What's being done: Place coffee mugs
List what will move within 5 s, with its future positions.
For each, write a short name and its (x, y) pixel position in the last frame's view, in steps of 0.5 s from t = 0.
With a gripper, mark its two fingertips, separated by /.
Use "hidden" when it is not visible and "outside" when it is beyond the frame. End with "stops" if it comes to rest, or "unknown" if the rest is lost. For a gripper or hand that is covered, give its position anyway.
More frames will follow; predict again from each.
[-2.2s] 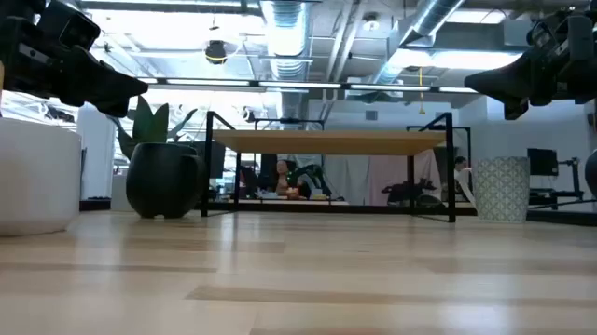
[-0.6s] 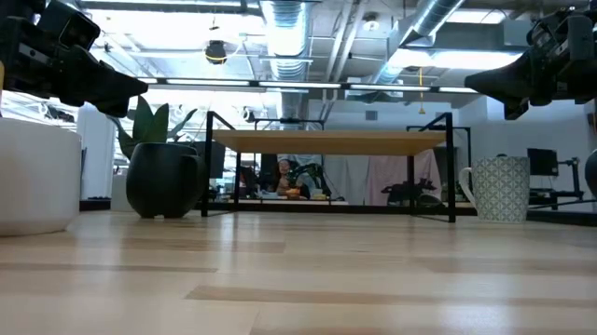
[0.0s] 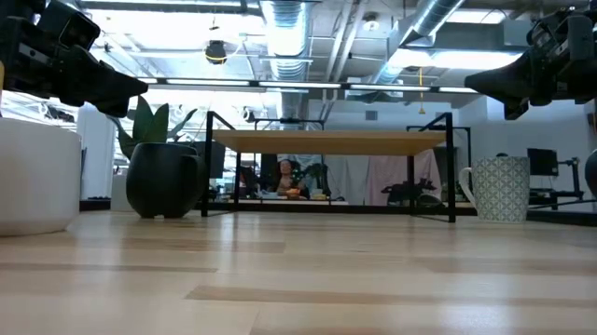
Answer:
white patterned mug: (498, 190) (498, 190) (498, 190) (498, 190) (498, 190) (498, 190) (498, 190) (497, 152) (496, 114) (412, 70) (396, 102)
robot's right gripper: (463, 84)/(462, 86) (463, 84)/(462, 86) (463, 83)/(462, 85) outside/(490, 1) (465, 54)/(472, 60) (502, 126)/(532, 128) (519, 169)/(551, 164) (523, 177)/(546, 174) (528, 110)/(531, 110) (426, 64)/(429, 65) (407, 96)/(409, 96)

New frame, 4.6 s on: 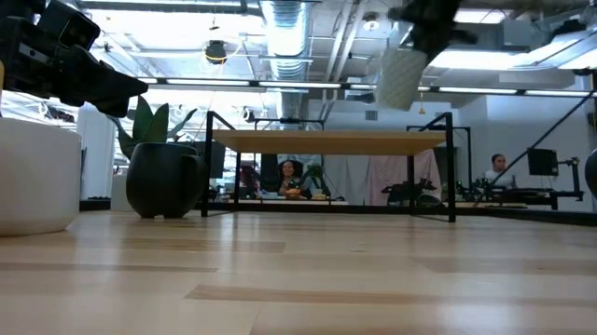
white patterned mug: (398, 80) (396, 108) (396, 110) stops
robot's right gripper: (413, 73)/(415, 74) (410, 97)/(412, 97) (411, 99)/(414, 100) (413, 106)/(417, 107) (409, 105)/(413, 106) (406, 105)/(418, 106) (408, 86)/(424, 89) (450, 8)/(458, 27) outside outside outside

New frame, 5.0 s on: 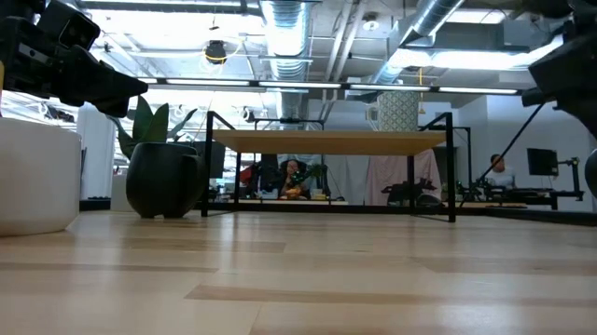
dark grey rounded mug: (594, 174) (538, 70) (429, 31) (378, 40) (387, 57) (395, 75) (403, 94) (402, 100) (398, 102) stops
robot's right gripper: outside (592, 112)/(588, 113) (404, 23)/(404, 24) (376, 58)/(376, 59) (411, 60)/(411, 61) (411, 74)/(411, 75) (408, 87)/(408, 87) (407, 96)/(406, 96) (409, 93)/(405, 91) (412, 39)/(415, 47) outside/(435, 15)

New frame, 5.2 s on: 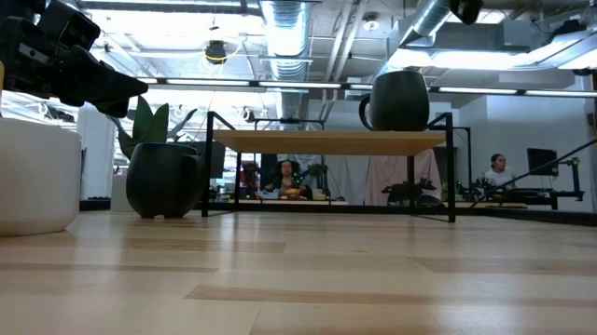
black rounded mug: (165, 181) (165, 181) (165, 181) (165, 181) (165, 181) (164, 180) (160, 167) (174, 111) (267, 78) (313, 89) (324, 107)
robot's left gripper: (143, 88)/(143, 88) (149, 35)/(149, 35) outside (155, 50)/(151, 41) (169, 132)/(161, 131) (157, 159)/(145, 160) (149, 166)/(147, 166) (149, 64)/(149, 64) (283, 29)/(283, 28) (321, 93)/(321, 93) (327, 99)/(328, 98)

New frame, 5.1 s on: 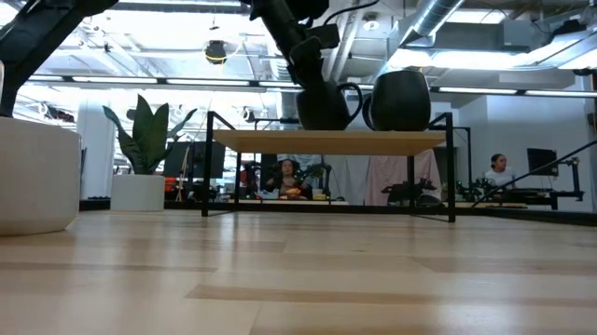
black rounded mug: (326, 108) (328, 110) (333, 111) (337, 111) (340, 111) stops
robot's left gripper: (328, 102)/(328, 102) (331, 104)/(331, 104) (333, 102)/(334, 102) (341, 96)/(343, 95) (339, 88)/(341, 89) (333, 59)/(335, 57) outside outside outside stops

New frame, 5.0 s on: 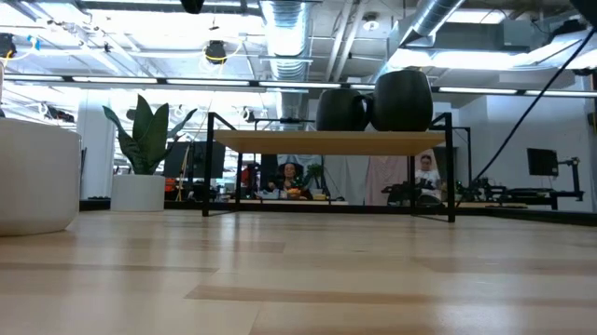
teal and brown glazed mug: hidden hidden (448, 61) (404, 118) (364, 168) (352, 174) (349, 176) (349, 176) (349, 176) (343, 153) (330, 104)
robot's left gripper: outside outside outside outside outside outside outside outside (314, 88)/(322, 71) (317, 145)/(330, 136) (310, 174)/(321, 169)
robot's right gripper: outside outside (457, 82)/(456, 86) (388, 125)/(390, 127) (379, 155)/(384, 157) (371, 156)/(377, 157) (361, 140)/(377, 147) (396, 47)/(409, 64) (438, 31)/(453, 44) (440, 38)/(455, 49) (437, 38)/(453, 48)

